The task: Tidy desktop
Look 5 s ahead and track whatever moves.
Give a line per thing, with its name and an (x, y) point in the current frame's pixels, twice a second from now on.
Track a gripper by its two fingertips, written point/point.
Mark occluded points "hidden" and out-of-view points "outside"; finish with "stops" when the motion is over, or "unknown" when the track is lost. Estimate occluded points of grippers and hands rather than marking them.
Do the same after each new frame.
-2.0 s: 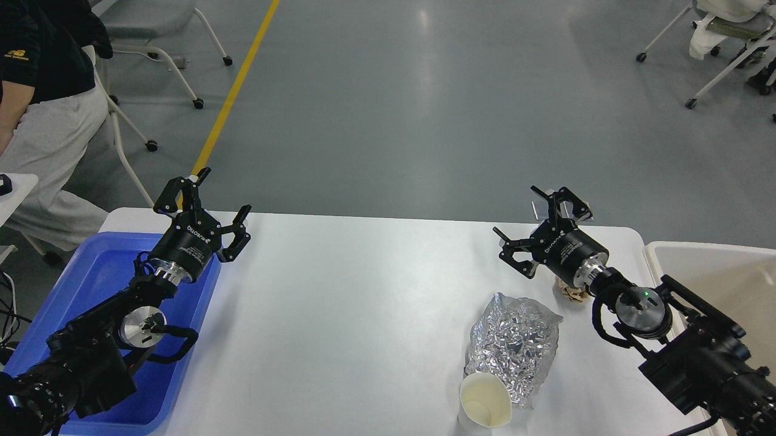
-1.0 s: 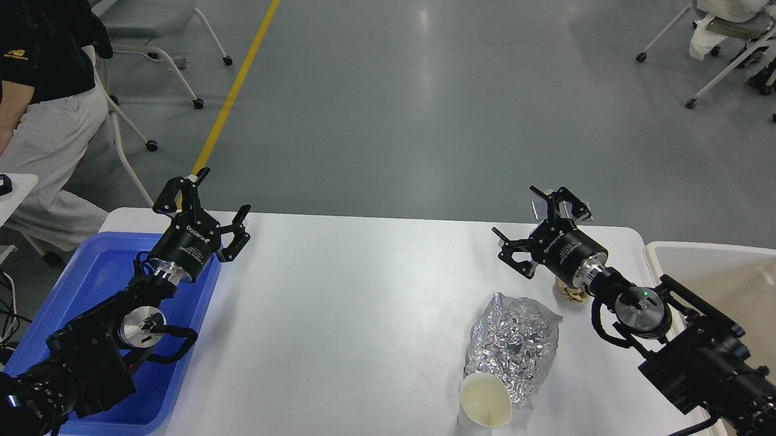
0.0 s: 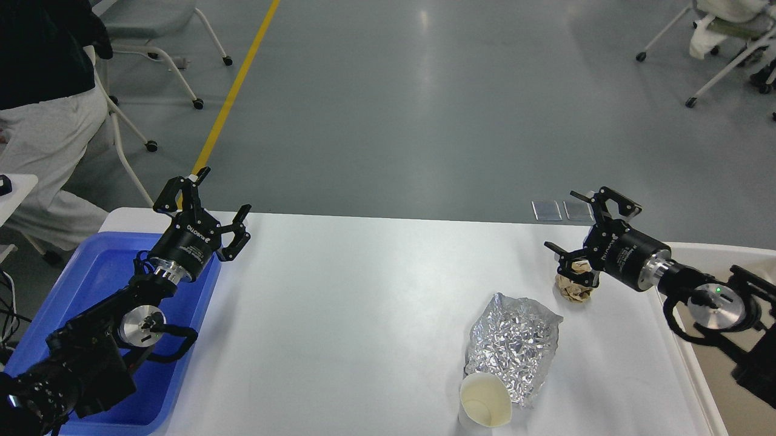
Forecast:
robot's right gripper: (577, 191)/(552, 235) (587, 194)/(578, 248) (560, 251)/(574, 303) (516, 260)/(548, 303) (475, 291)/(521, 315) (490, 326)/(543, 333) (493, 347)/(546, 348) (491, 367)/(546, 367) (486, 385)/(540, 386) (488, 389)/(541, 392) (497, 391)/(533, 395)

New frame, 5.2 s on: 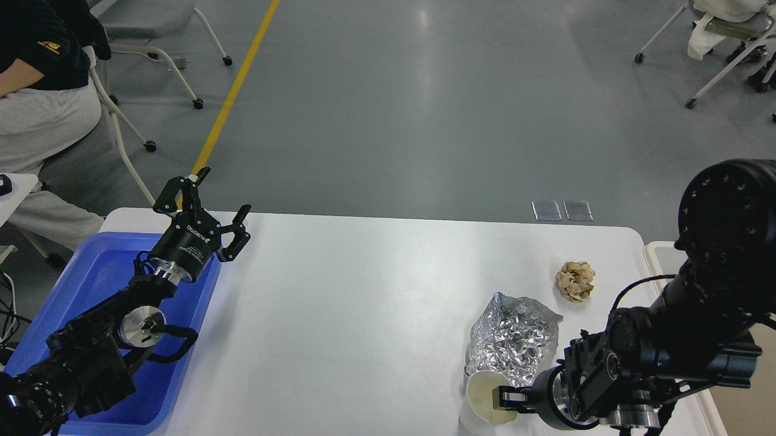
white paper cup: (487, 403) (502, 402) (505, 393) (507, 371) (532, 313) (628, 195) (731, 174) (770, 184) hidden (761, 331) hidden
robot's right gripper: (502, 391)/(526, 393) (516, 395)/(516, 395) (513, 387)/(513, 387) (508, 370)/(508, 370) (546, 299)/(546, 299) (644, 188)/(644, 188) (761, 175)/(761, 175) outside outside outside outside

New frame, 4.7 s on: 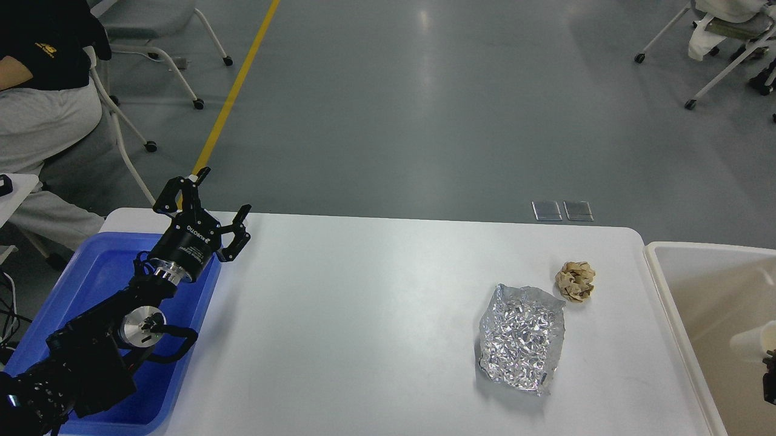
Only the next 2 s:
robot's right gripper: outside outside/(775, 376) (734, 222)/(707, 264) (632, 119)/(593, 159) (537, 126)/(497, 161)

